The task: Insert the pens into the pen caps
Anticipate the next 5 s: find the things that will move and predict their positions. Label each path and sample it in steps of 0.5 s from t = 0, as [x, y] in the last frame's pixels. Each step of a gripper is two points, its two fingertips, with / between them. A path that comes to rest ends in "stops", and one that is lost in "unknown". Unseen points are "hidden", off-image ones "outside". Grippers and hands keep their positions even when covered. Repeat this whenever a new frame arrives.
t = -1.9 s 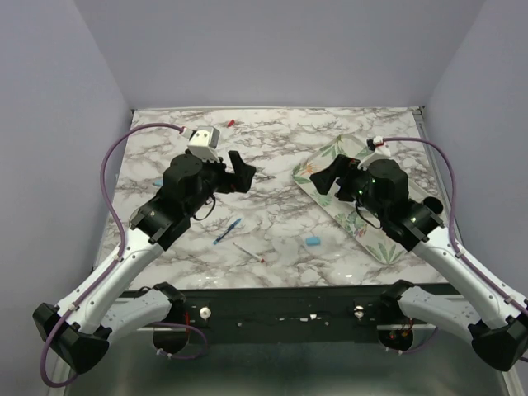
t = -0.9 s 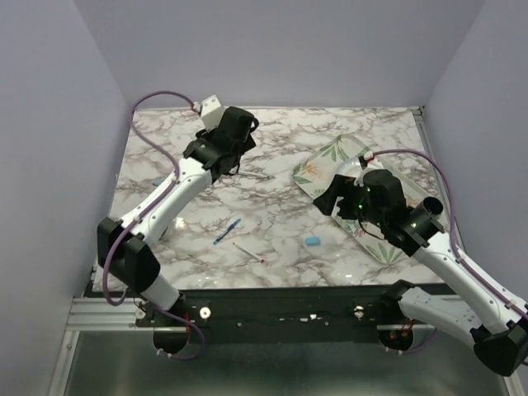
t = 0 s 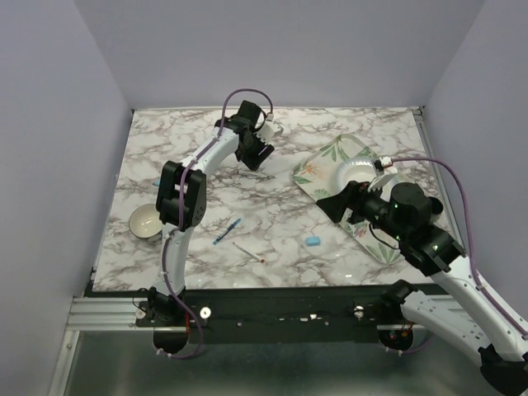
white marker pen with blue end: [256, 174] [256, 174] [253, 176] [271, 174] [288, 176] [293, 179] [295, 183] [295, 186] [301, 189] [315, 192] [328, 194]
robot's left gripper: [246, 158]/[257, 170] [248, 171]/[256, 180] [252, 179]/[252, 179] [267, 185]/[267, 185] [292, 179]/[292, 179] [296, 181]/[296, 181] [298, 183]/[298, 183] [296, 187]/[296, 187] [286, 186]/[297, 187] [202, 165]/[217, 150] [183, 184]/[195, 176]
robot's right gripper: [318, 201]/[337, 197] [318, 198]/[338, 195] [317, 198]/[337, 195] [303, 209]/[318, 206] [296, 207]/[306, 205] [293, 201]/[300, 199] [287, 202]/[291, 200] [287, 201]/[289, 199] [293, 201]/[293, 201] [309, 202]/[309, 202] [321, 205]/[321, 205]

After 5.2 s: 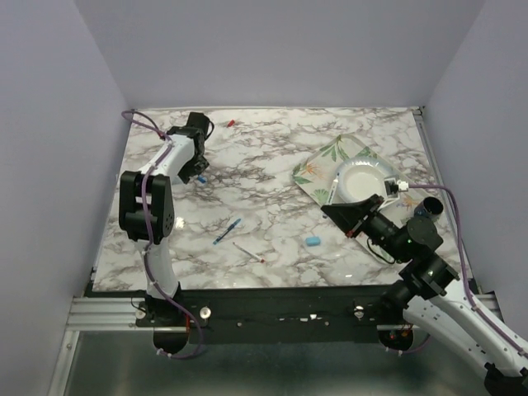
white marker pen with blue end: [332, 195] [333, 195] [333, 195] [322, 200] [306, 205] [290, 207] [274, 209] stops
small blue pen cap: [201, 179] [201, 179] [201, 179] [209, 182] [224, 181] [244, 177] [264, 174] [266, 174] [266, 177] [267, 181] [269, 185]
robot's left gripper: [185, 182]/[196, 174] [192, 185]/[202, 178] [194, 184]/[201, 178] [199, 181]/[199, 181] [249, 164]/[249, 164] [270, 168]/[270, 168] [269, 169]/[269, 169] [268, 172]/[268, 172] [267, 175]/[267, 175] [268, 180]/[268, 180] [267, 182]/[267, 182]
robot's right gripper: [324, 205]/[324, 205] [327, 205]/[327, 205] [327, 205]/[327, 205] [326, 205]/[326, 205] [297, 221]/[297, 221] [277, 227]/[277, 227] [269, 222]/[269, 222] [268, 221]/[268, 221] [267, 221]/[267, 221] [268, 218]/[268, 218] [267, 216]/[267, 216]

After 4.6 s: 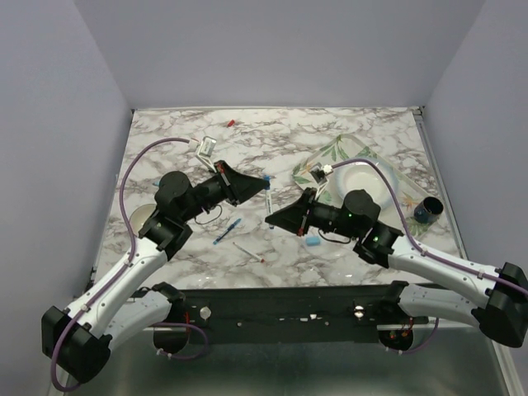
white marker pen with blue end: [269, 205] [272, 209] [274, 213] [275, 216] [272, 217] [271, 217] [271, 218] [271, 214] [272, 212] [273, 210] [275, 209]
small blue pen cap: [267, 181] [269, 186] [271, 190] [271, 194] [269, 196] [267, 196] [267, 197] [267, 192] [268, 190] [270, 188] [272, 186]
robot's left gripper: [268, 181]/[268, 181] [265, 185]/[270, 186] [257, 173]/[269, 183] [268, 172]/[276, 183] [274, 178]/[278, 187] [275, 180]/[278, 186] [277, 184]/[278, 185] [277, 180]/[278, 181] [277, 182]/[277, 182] [280, 177]/[280, 178] [284, 175]/[284, 175]
robot's right gripper: [267, 217]/[267, 217] [267, 213]/[267, 213] [273, 217]/[273, 217] [274, 228]/[274, 228] [271, 228]/[271, 228] [270, 229]/[270, 229] [270, 230]/[270, 230] [270, 224]/[270, 224] [273, 223]/[273, 223] [270, 221]/[270, 221] [275, 218]/[275, 218]

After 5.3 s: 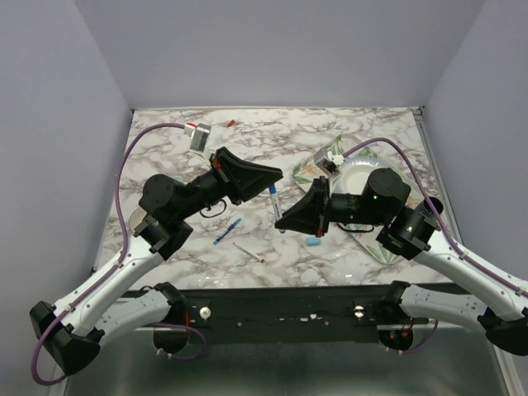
white marker pen with blue end: [277, 209] [278, 203] [277, 192] [282, 195] [282, 208] [286, 217] stops
small blue pen cap: [272, 186] [273, 181] [273, 169] [280, 173] [280, 190] hidden hidden hidden [286, 203] hidden [286, 203]
robot's left gripper: [284, 175]/[285, 176] [286, 170]/[286, 170] [281, 155]/[282, 157] [266, 129]/[282, 141] [217, 172]/[245, 178] [185, 177]/[216, 179] [183, 177]/[215, 178] [202, 121]/[227, 115] [222, 104]/[236, 97] [221, 116]/[231, 106] [228, 116]/[235, 107]
robot's right gripper: [276, 218]/[276, 218] [277, 212]/[277, 212] [276, 204]/[276, 204] [286, 220]/[286, 220] [282, 218]/[282, 218] [284, 226]/[287, 226] [280, 216]/[292, 217] [284, 211]/[305, 208] [281, 204]/[301, 199] [278, 195]/[300, 190] [282, 194]/[303, 188]

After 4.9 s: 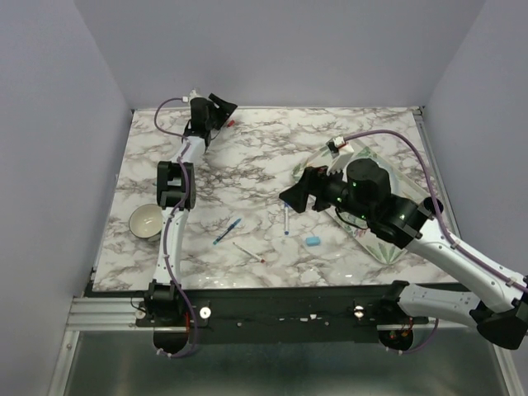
small red pen cap: [230, 123] [238, 128] [253, 154] [261, 174] [260, 180] [260, 187] [260, 187] [260, 187] [260, 187] [259, 189] [252, 180]
robot's left gripper: [226, 115]/[234, 106] [239, 123]/[246, 116] [257, 146]/[265, 141] [266, 180]/[274, 178] [247, 155]/[254, 150] [252, 182]/[255, 177] [255, 183]/[259, 177] [258, 185]/[262, 178] [257, 190]/[261, 183] [259, 188]/[259, 188] [248, 168]/[248, 167]
robot's right gripper: [281, 194]/[302, 188] [293, 200]/[313, 193] [303, 206]/[322, 199] [316, 215]/[332, 208] [318, 219]/[333, 214] [322, 219]/[337, 213] [330, 220]/[345, 215] [334, 222]/[349, 216] [334, 222]/[349, 216] [334, 222]/[349, 216] [312, 225]/[328, 221]

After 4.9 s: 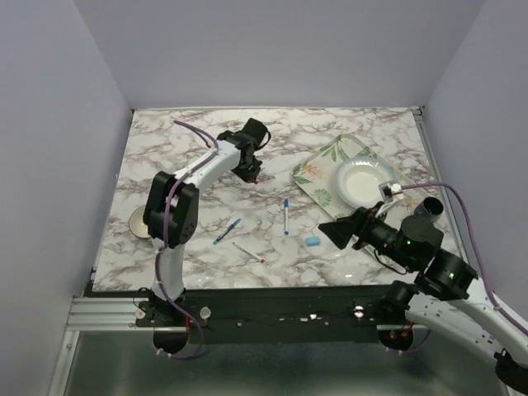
small red pen cap: [255, 181] [239, 178] [222, 176] [205, 174] [211, 176] [226, 180] [237, 182] [243, 185] stops
white marker pen with red end: [248, 252] [248, 252] [248, 252] [248, 252] [253, 246] [254, 235] [252, 225] [249, 219] stops
robot's left gripper: [253, 180]/[253, 179] [222, 154]/[222, 153] [217, 165]/[218, 165] [200, 170]/[201, 170] [207, 171]/[207, 171] [232, 174]/[232, 174] [241, 177]/[242, 177] [242, 181]/[242, 181] stops
robot's right gripper: [320, 224]/[336, 219] [277, 246]/[292, 241] [247, 252]/[256, 245] [249, 258]/[254, 254] [263, 257]/[263, 257] [256, 235]/[256, 235] [255, 227]/[255, 227] [251, 224]/[251, 224] stops

